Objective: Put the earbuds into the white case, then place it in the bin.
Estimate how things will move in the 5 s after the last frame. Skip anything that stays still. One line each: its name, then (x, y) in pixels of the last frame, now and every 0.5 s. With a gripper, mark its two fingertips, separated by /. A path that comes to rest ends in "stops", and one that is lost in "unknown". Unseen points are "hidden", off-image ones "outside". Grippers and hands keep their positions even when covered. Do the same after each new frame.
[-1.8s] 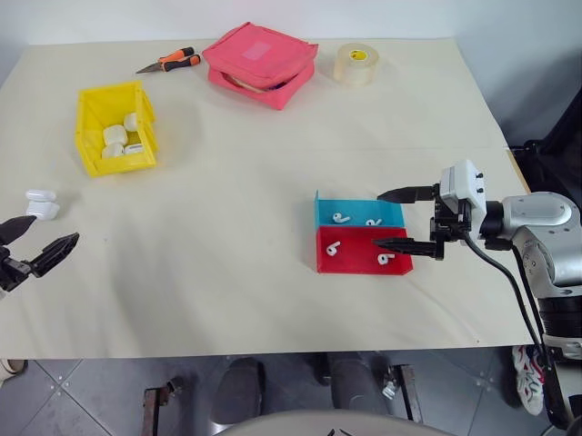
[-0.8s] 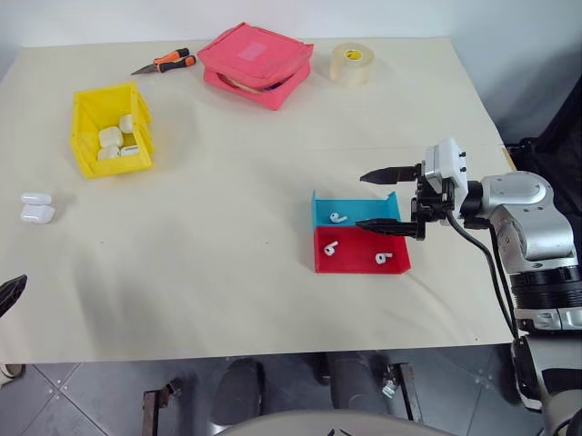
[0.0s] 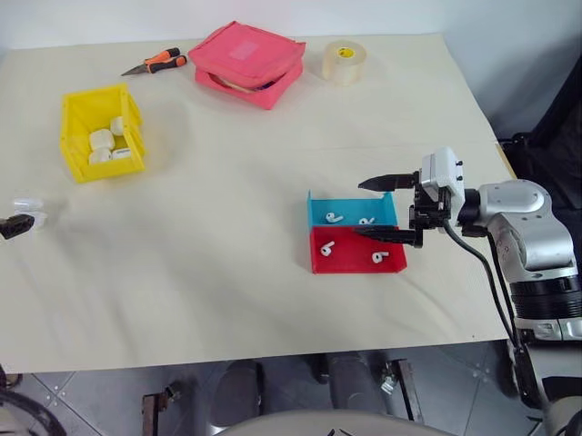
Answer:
white earbud case: (29, 214) (25, 213) (20, 212) (26, 219) (49, 221) (48, 221) (51, 219) (55, 217) (60, 218) (64, 223) (70, 226)
left gripper: (0, 207)/(35, 218) (10, 212)/(39, 219) (17, 215)/(41, 219) (20, 223)/(45, 234) (51, 231)/(80, 243) (43, 223)/(66, 226) (46, 220)/(68, 221) (55, 222)/(80, 226) (61, 223)/(87, 230) (63, 226)/(86, 232) (67, 227)/(88, 234)
right gripper: (358, 185)/(354, 231) (364, 188)/(359, 233) (370, 191)/(364, 236) (372, 193)/(366, 237) stops

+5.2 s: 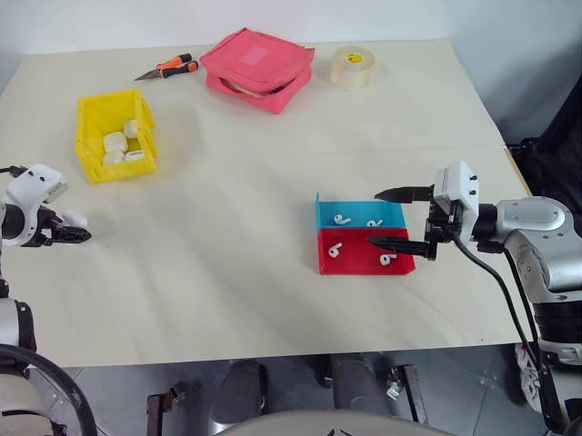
white earbud case: (74, 225) (107, 232) (110, 240) (104, 245) (104, 246) (153, 223) (256, 187) (299, 177) (309, 210) (310, 228) (313, 243)
white earbud: (387, 259) (392, 260) (389, 259) (386, 258) (386, 258) (395, 260) (394, 260) (395, 260) stops
white earbud: (341, 220) (346, 220) (344, 220) (340, 219) (339, 219) (349, 220) (348, 219) (350, 219) stops
left gripper: (70, 226)/(91, 235) (103, 229)/(126, 246) (107, 233)/(136, 256) (100, 237)/(127, 266) (98, 243)/(120, 268) (149, 214)/(167, 239) (255, 173)/(270, 207) (300, 162)/(313, 203) (311, 193)/(322, 235) (313, 212)/(323, 252) (316, 226)/(324, 268)
right gripper: (375, 196)/(366, 239) (374, 195)/(366, 239) (373, 195)/(366, 238) (373, 195)/(366, 238) (374, 195)/(366, 238) (375, 195)/(366, 238) (378, 200)/(369, 244) (389, 215)/(376, 259) (395, 232)/(380, 274) (406, 250)/(395, 283) (420, 262)/(415, 287)

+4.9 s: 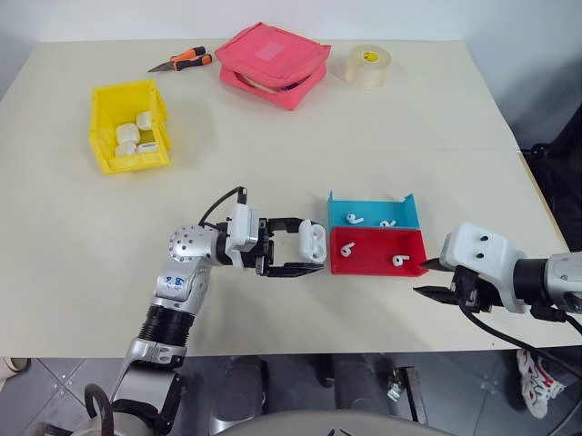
white earbud case: (313, 242) (315, 249) (313, 250) (314, 252) (317, 254) (317, 253) (318, 244) (318, 235) (314, 234) (315, 237) (315, 227)
white earbud: (400, 260) (398, 260) (399, 260) (399, 260) (399, 260) hidden hidden (317, 215) (315, 212) (317, 222) (321, 218)
left gripper: (316, 224)/(324, 266) (318, 232)/(326, 273) (316, 233)/(325, 274) (318, 235)/(327, 277) (320, 238)/(329, 279) (320, 235)/(330, 277) (321, 227)/(331, 269) (321, 218)/(331, 261) (317, 217)/(326, 262) (318, 221)/(326, 265) (318, 211)/(326, 253)
right gripper: (419, 264)/(413, 289) (424, 255)/(422, 280) (411, 249)/(406, 267) (406, 251)/(402, 269) (401, 253)/(397, 267) (392, 253)/(391, 260) (359, 233)/(357, 243) (327, 213)/(323, 226) (314, 201)/(308, 214) (316, 213)/(311, 227) (318, 209)/(314, 223)

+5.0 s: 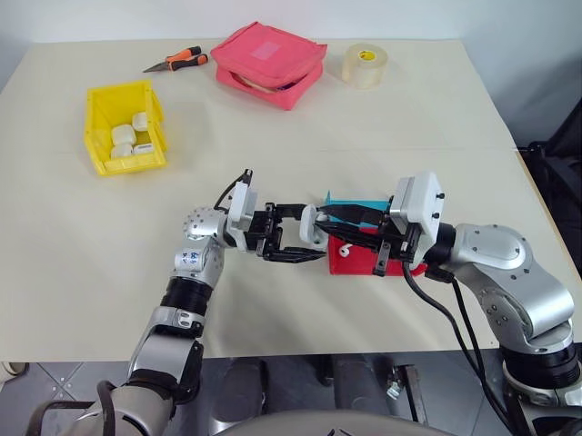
white earbud case: (315, 227) (315, 224) (308, 219) (296, 202) (293, 197) (293, 196) (297, 198) (297, 199) stops
white earbud: (321, 218) (321, 216) (314, 210) (300, 193) (297, 188) (296, 187) (301, 189) stops
left gripper: (318, 211)/(326, 253) (318, 208)/(326, 249) (311, 203)/(320, 243) (297, 188)/(310, 225) (294, 183)/(307, 219) (294, 183)/(307, 218) (298, 184)/(312, 220) stops
right gripper: (318, 209)/(314, 223) (326, 189)/(318, 214) (368, 184)/(355, 212) (448, 231)/(427, 256) (476, 237)/(441, 275) (412, 210)/(404, 236) (377, 195)/(371, 215) (361, 198)/(354, 216) (357, 204)/(350, 219) (354, 208)/(348, 222) (352, 210)/(347, 223)

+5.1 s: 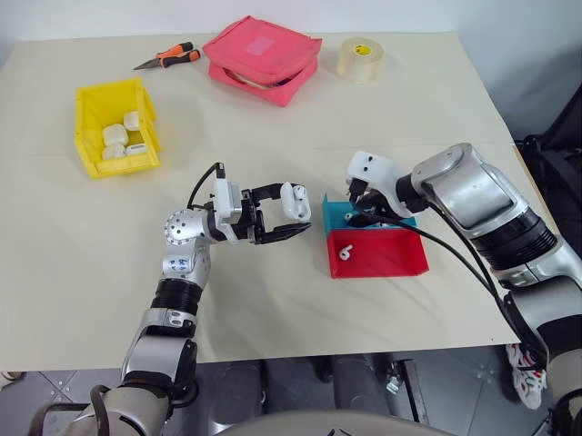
white earbud case: (296, 203) (296, 202) (296, 202) (299, 204) (305, 203) (309, 202) (310, 202) (313, 202) (307, 205) stops
white earbud: (299, 193) (300, 192) (300, 192) (304, 194) (310, 192) (315, 191) (317, 191) (320, 193) (315, 195) (312, 194) (309, 197)
white earbud: (352, 217) (347, 205) (341, 190) (324, 191) (306, 197) (303, 199) (309, 203) (319, 208) (313, 212) (310, 213) (308, 214)
left gripper: (296, 188)/(311, 223) (296, 188)/(311, 223) (296, 187)/(311, 223) (301, 189)/(313, 227) (308, 188)/(318, 228) (312, 186)/(322, 228) (313, 186)/(323, 227) (316, 186)/(325, 227) (311, 190)/(320, 232) (308, 189)/(317, 231) (306, 192)/(315, 232)
right gripper: (352, 211)/(346, 223) (344, 200)/(340, 211) (337, 184)/(334, 196) (322, 185)/(317, 195) (306, 190)/(299, 201) (304, 192)/(297, 203) (309, 195)/(302, 207) (317, 201)/(311, 213) (311, 203)/(306, 218) (309, 201)/(300, 233) (315, 191)/(305, 223)

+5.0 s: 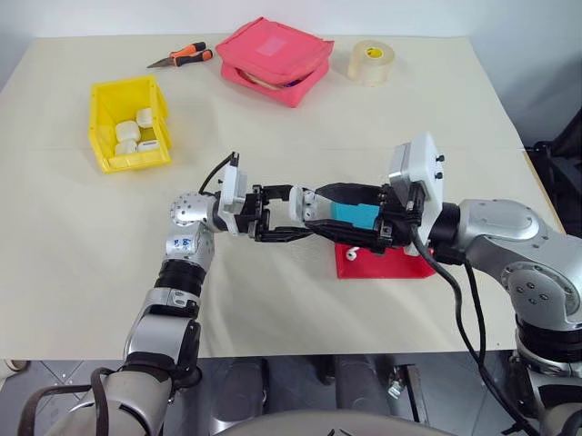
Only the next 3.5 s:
white earbud case: (303, 206) (310, 209) (318, 201) (303, 193) (255, 151) (133, 102) (113, 116) (116, 132)
left gripper: (306, 192)/(315, 232) (313, 194)/(316, 231) (321, 186)/(324, 223) (305, 177)/(308, 214) (252, 138)/(267, 166) (124, 103)/(150, 108) (129, 107)/(166, 131) (148, 136)/(185, 174)
right gripper: (315, 191)/(305, 223) (343, 179)/(340, 186) (295, 201)/(292, 206) (342, 201)/(338, 209) (370, 192)/(359, 214) (381, 158)/(362, 202) (380, 152)/(361, 200) (382, 158)/(366, 208)

